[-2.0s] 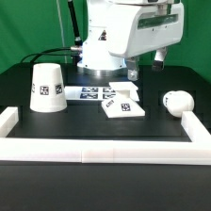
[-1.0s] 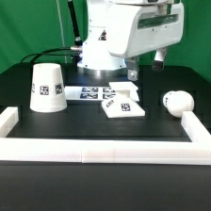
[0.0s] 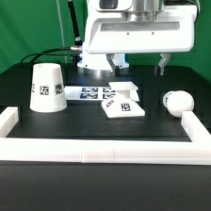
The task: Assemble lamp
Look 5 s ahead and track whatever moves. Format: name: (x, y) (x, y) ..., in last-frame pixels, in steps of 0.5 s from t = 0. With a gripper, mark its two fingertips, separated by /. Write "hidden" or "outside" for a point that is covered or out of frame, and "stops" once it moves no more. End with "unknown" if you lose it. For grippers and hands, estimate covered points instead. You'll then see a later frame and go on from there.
white lamp base: (123, 102) (123, 102) (123, 102) (123, 102) (123, 102) (123, 102) (123, 102) (131, 107) (140, 111) (143, 114) (149, 119)
gripper: (119, 76)/(154, 75) (111, 81)/(143, 80) (111, 82)/(143, 80) (108, 84)/(138, 82) (108, 90)/(138, 88) (111, 93)/(134, 91) (111, 93)/(134, 91) (117, 96)/(140, 94) (129, 102)/(153, 100) (129, 102)/(153, 100) (137, 110)/(164, 109)

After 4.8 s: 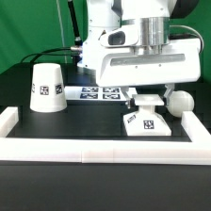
white lamp base: (147, 117) (152, 121) (160, 127) (173, 133) stops
gripper: (133, 107)/(160, 105) (138, 111)/(165, 109) (147, 119)/(176, 117) (159, 125)/(190, 122) (155, 126)/(194, 122) (153, 106)/(190, 103) (152, 102)/(189, 99) (163, 100)/(198, 96) (169, 100)/(203, 97) (172, 98)/(204, 94) (170, 96)/(201, 93)

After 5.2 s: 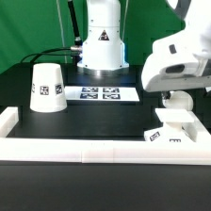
white lamp bulb: (178, 103) (178, 103) (178, 103) (178, 103) (178, 100) (178, 91) (178, 82) (178, 74) (177, 67) (175, 61) (178, 65)
gripper: (169, 98)/(200, 95) (165, 104)/(196, 101) (163, 107)/(193, 104) (165, 107)/(190, 105) (164, 104)/(189, 101) (162, 80)/(188, 76) (164, 86)/(191, 82) (166, 74)/(195, 70) (165, 74)/(195, 71) (159, 55)/(191, 53) (162, 62)/(193, 60)

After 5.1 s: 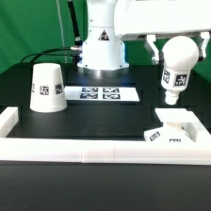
white lamp bulb: (179, 67) (183, 76) (181, 82) (177, 86) (176, 87) (176, 87) (176, 87) (176, 87) (177, 87) stops
gripper: (163, 63)/(195, 62) (167, 72)/(199, 70) (165, 79)/(197, 77) (161, 82)/(193, 80) (158, 82)/(196, 80) (159, 78)/(197, 76) (158, 82)/(195, 80) (161, 83)/(199, 78) (161, 84)/(199, 78) (164, 83)/(196, 78) (162, 83)/(197, 80)

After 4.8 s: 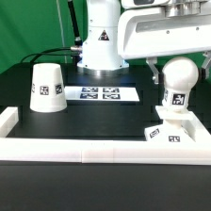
gripper: (164, 83)/(197, 79) (159, 83)/(195, 81) (162, 82)/(193, 82) (169, 81)/(192, 84) (166, 82)/(198, 84) (161, 85)/(202, 83) (160, 87)/(201, 83) (164, 87)/(197, 82) (166, 87)/(195, 81) (169, 87)/(193, 82) (159, 86)/(194, 83)

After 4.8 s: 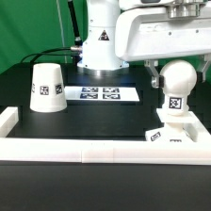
gripper: (162, 86)/(194, 83) (158, 86)/(194, 85) (163, 84)/(193, 87) (168, 83)/(193, 87) (163, 83)/(201, 86) (162, 86)/(204, 84) (162, 87)/(200, 83) (161, 88)/(192, 82) (166, 88)/(188, 80) (171, 87)/(187, 80) (170, 87)/(187, 81)

